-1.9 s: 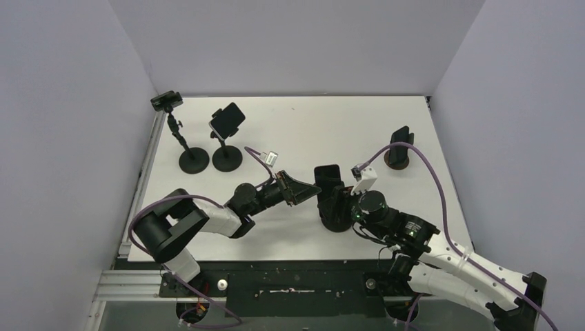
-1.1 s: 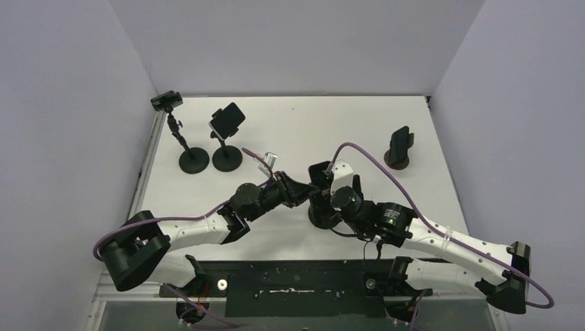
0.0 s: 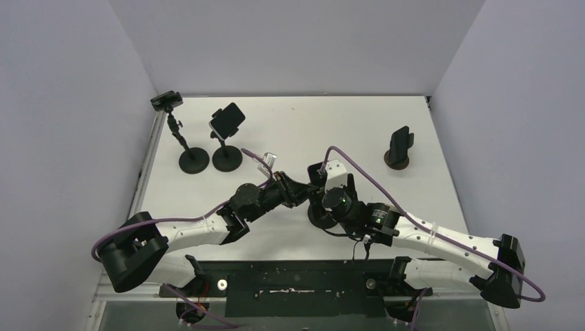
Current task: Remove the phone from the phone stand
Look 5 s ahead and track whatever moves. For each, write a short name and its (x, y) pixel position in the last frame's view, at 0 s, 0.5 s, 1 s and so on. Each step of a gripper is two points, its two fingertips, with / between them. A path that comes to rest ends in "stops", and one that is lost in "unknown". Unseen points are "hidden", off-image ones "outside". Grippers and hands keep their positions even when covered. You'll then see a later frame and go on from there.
black phone with purple edge: (322, 180) (322, 181) (323, 183) (322, 185) (322, 187) (322, 189) (316, 182) (304, 173) (288, 166) (283, 163) (279, 163)
robot's left gripper: (315, 187)/(317, 187) (315, 189)/(317, 190) (313, 192)/(314, 192) (314, 193)/(315, 194) (314, 195)/(315, 196) (311, 191)/(312, 192) (312, 192)/(315, 194) (281, 182)/(290, 184) (259, 160)/(273, 162) (276, 165)/(287, 166) (285, 164)/(287, 165)
robot's right gripper: (313, 201)/(334, 193) (314, 203)/(334, 196) (312, 205)/(330, 198) (312, 207)/(330, 200) (313, 209)/(330, 202) (312, 214)/(328, 205) (305, 211)/(319, 201) (296, 197)/(311, 184) (281, 192)/(297, 177) (277, 187)/(294, 172) (273, 189)/(289, 174)

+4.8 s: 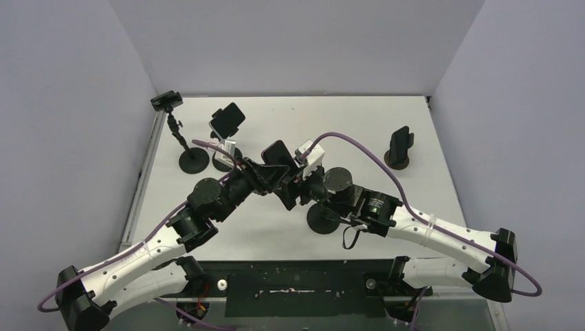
black phone with purple edge: (281, 162) (276, 166) (272, 190) (270, 212) (264, 209) (275, 201) (290, 182) (301, 176) stops
robot's left gripper: (283, 165)/(287, 165) (284, 166)/(284, 166) (275, 184)/(275, 184) (275, 210)/(275, 210) (268, 207)/(269, 207) (279, 198)/(279, 198) (294, 179)/(294, 179) (307, 171)/(308, 170) (305, 173)/(309, 172) (296, 172)/(302, 171) (290, 167)/(297, 165)
robot's right gripper: (274, 187)/(291, 172) (271, 193)/(292, 173) (292, 183)/(316, 163) (297, 180)/(324, 162) (300, 184)/(326, 168) (298, 184)/(324, 168) (300, 183)/(326, 168) (302, 183)/(328, 170) (304, 183)/(330, 170) stops

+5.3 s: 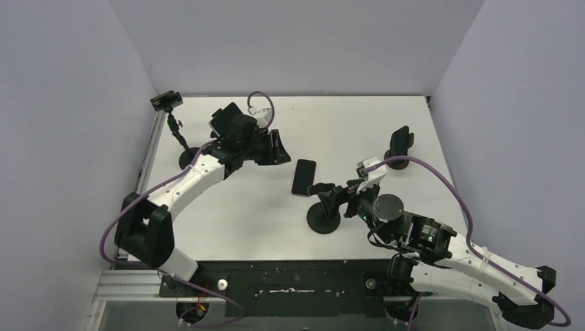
black round-base phone stand: (323, 210) (323, 210) (323, 210) (323, 210) (323, 210) (323, 210) (323, 210) (324, 207) (326, 186) (328, 156) (329, 133)
robot's left gripper: (283, 159)/(290, 159) (251, 161)/(268, 165) (240, 156)/(259, 160) stops
robot's right gripper: (320, 193)/(345, 182) (326, 194)/(345, 189) (329, 181)/(344, 179) (327, 183)/(337, 181) (323, 193)/(343, 187) (317, 207)/(334, 198) (317, 201)/(331, 195) (322, 197)/(326, 195) (326, 183)/(331, 181) (338, 144)/(343, 143) (330, 120)/(334, 120)

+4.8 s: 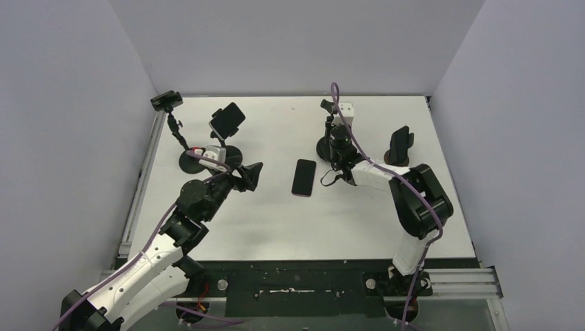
black phone with silver edge: (228, 121) (228, 121) (228, 121) (228, 121) (228, 121) (228, 122) (232, 127) (236, 132) (240, 138) (244, 143) (248, 148)
black round-base phone stand: (226, 145) (226, 145) (226, 145) (226, 145) (226, 145) (226, 146) (230, 151) (235, 156) (239, 160) (243, 165) (247, 170)
robot's left gripper: (243, 156)/(261, 162) (242, 156)/(260, 162) (241, 156)/(259, 161) (222, 146)/(249, 146) (207, 134)/(229, 123) (216, 137)/(231, 126) (222, 130)/(229, 125) (227, 126)/(228, 126) (236, 135)/(236, 134) (252, 153)/(252, 153) (263, 176)/(264, 176)
robot's right gripper: (332, 123)/(337, 123) (326, 118)/(331, 118) (319, 120)/(338, 121) (324, 110)/(350, 114) (321, 159)/(342, 157) (317, 165)/(338, 160) (319, 162)/(340, 156) (320, 162)/(342, 157) (321, 162)/(343, 156) (304, 178)/(322, 163) (292, 174)/(308, 152)

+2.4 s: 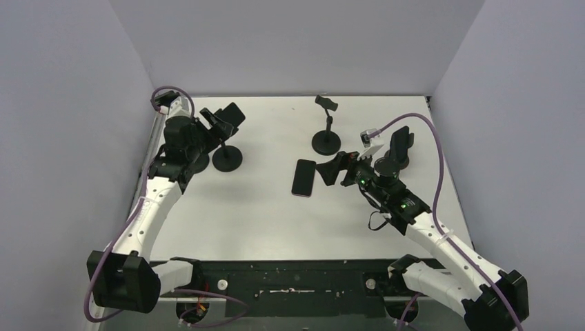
black phone with silver edge: (228, 121) (232, 126) (236, 131) (240, 137) (244, 142) (248, 148) (252, 153) (256, 158) (260, 164) (264, 169) (268, 174)
black round-base phone stand: (226, 145) (230, 150) (234, 155) (238, 160) (242, 165) (246, 169) (250, 174) (254, 179) (258, 184) (262, 188) (266, 193)
robot's left gripper: (215, 137)/(231, 126) (222, 133)/(230, 127) (227, 126)/(227, 126) (233, 132)/(234, 131) (248, 149)/(249, 149) (262, 172)/(263, 171) (267, 184)/(268, 184) (269, 185)/(270, 185) stops
robot's right gripper: (317, 165)/(338, 160) (319, 162)/(340, 156) (320, 162)/(341, 156) (321, 162)/(343, 156) (310, 172)/(329, 160) (289, 180)/(304, 157) (291, 197)/(301, 168) (288, 205)/(293, 175) (287, 197)/(292, 168) (285, 198)/(288, 170) (284, 197)/(286, 176)

